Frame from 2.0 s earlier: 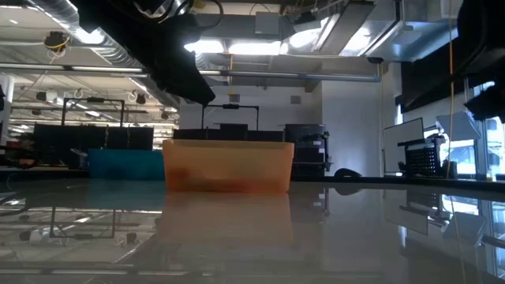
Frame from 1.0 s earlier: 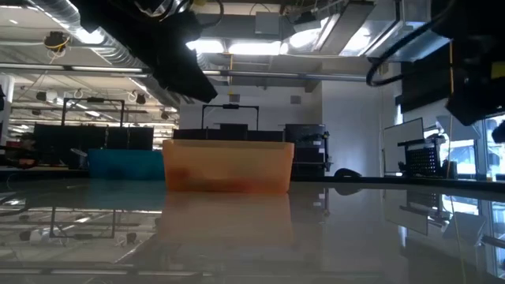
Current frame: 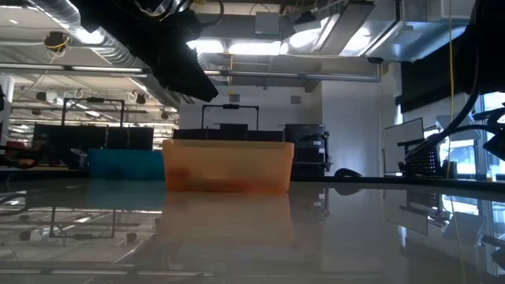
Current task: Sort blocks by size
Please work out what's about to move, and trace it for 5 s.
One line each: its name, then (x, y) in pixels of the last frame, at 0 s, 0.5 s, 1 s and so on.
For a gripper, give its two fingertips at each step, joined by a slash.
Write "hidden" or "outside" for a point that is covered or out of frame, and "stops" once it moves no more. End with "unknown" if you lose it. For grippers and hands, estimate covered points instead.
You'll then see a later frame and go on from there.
orange triangular block: hidden hidden hidden (389, 117) (287, 79) (267, 70) (259, 52) (250, 48) (247, 48) (244, 52) (243, 54)
robot's left gripper: (210, 99)/(215, 95) (210, 99)/(215, 95) (211, 98)/(216, 94) (219, 68)/(222, 62) (225, 57)/(231, 46) (242, 73)/(244, 64) stops
robot's right gripper: outside outside outside (402, 115)/(394, 120) (285, 79)/(283, 83) (263, 70)/(262, 74) (257, 44)/(256, 49) (244, 45)/(243, 50) (244, 44)/(243, 49) (241, 49)/(239, 54) (239, 50)/(237, 55)

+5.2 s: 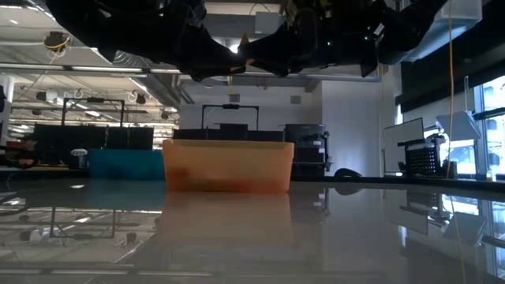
orange triangular block: (243, 54) (231, 56) (199, 87) (169, 123) hidden hidden hidden hidden hidden hidden hidden
robot's left gripper: (244, 69)/(244, 64) (239, 64)/(240, 59) (189, 97)/(196, 98) (157, 126)/(165, 127) (147, 147)/(154, 149) (139, 150)/(152, 154) (156, 132)/(166, 135) (157, 123)/(159, 126) (114, 123)/(104, 116) outside outside
robot's right gripper: (239, 50)/(237, 56) (266, 49)/(264, 60) (302, 67)/(303, 77) (299, 103)/(300, 108) (296, 104)/(299, 110) (297, 105)/(299, 110) (297, 105)/(299, 111) (297, 105)/(300, 111) (302, 110)/(304, 115) (301, 107)/(301, 114) (301, 105)/(301, 113)

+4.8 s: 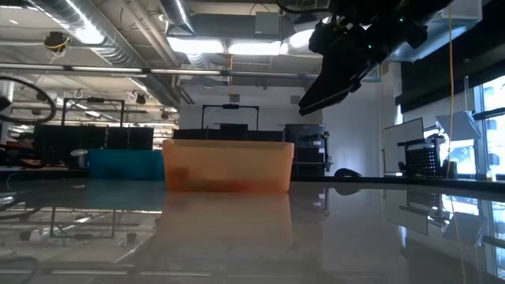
long light blue block: hidden hidden hidden hidden (80, 105) (187, 100) hidden hidden hidden hidden hidden
robot's left gripper: outside outside outside outside (87, 111)/(85, 103) (194, 95)/(195, 89) (218, 141)/(221, 141) (219, 142)/(226, 141) (189, 100)/(186, 95) (132, 113)/(117, 106) (110, 121)/(86, 104)
robot's right gripper: (301, 106)/(301, 113) (302, 105)/(301, 113) (302, 105)/(301, 114) (324, 97)/(321, 106) (334, 91)/(330, 101) (331, 89)/(328, 99) stops

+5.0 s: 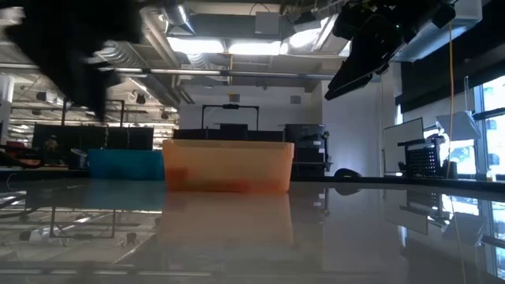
robot's left gripper: (110, 121)/(86, 104) outside outside outside outside outside outside outside outside outside outside
robot's right gripper: (330, 88)/(327, 98) (330, 88)/(326, 97) (329, 88)/(326, 97) (329, 88)/(326, 98) (331, 89)/(327, 98) (332, 90)/(327, 98) (331, 89)/(327, 98) (332, 89)/(327, 99) (334, 92)/(330, 101) (340, 97)/(335, 105) (340, 97)/(335, 105)

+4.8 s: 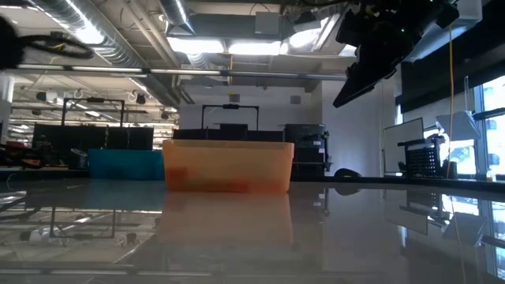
small white block: hidden hidden (124, 102) (151, 112) (191, 111) (232, 120) hidden hidden hidden hidden hidden
robot's left gripper: outside outside (137, 95)/(139, 93) (141, 105)/(146, 108) (191, 102)/(196, 100) (233, 118)/(238, 117) (249, 136)/(255, 136) (235, 122)/(241, 121) (205, 95)/(206, 93) (173, 93)/(173, 92) (156, 98)/(156, 98)
robot's right gripper: (340, 97)/(335, 105) (340, 96)/(335, 105) (339, 97)/(334, 105) (334, 101)/(334, 104) (314, 93)/(317, 98) (301, 95)/(305, 99) (300, 96)/(306, 100) (303, 88)/(308, 94) (313, 93)/(313, 95) (325, 93)/(325, 93) (348, 67)/(348, 67)

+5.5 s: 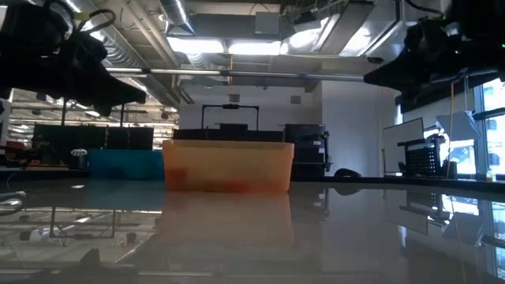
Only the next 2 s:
robot's left gripper: (145, 96)/(145, 96) (137, 81)/(137, 81) stops
robot's right gripper: (363, 77)/(363, 77) (381, 75)/(381, 75) (386, 87)/(386, 87) (385, 91)/(385, 91) (385, 91)/(385, 91)

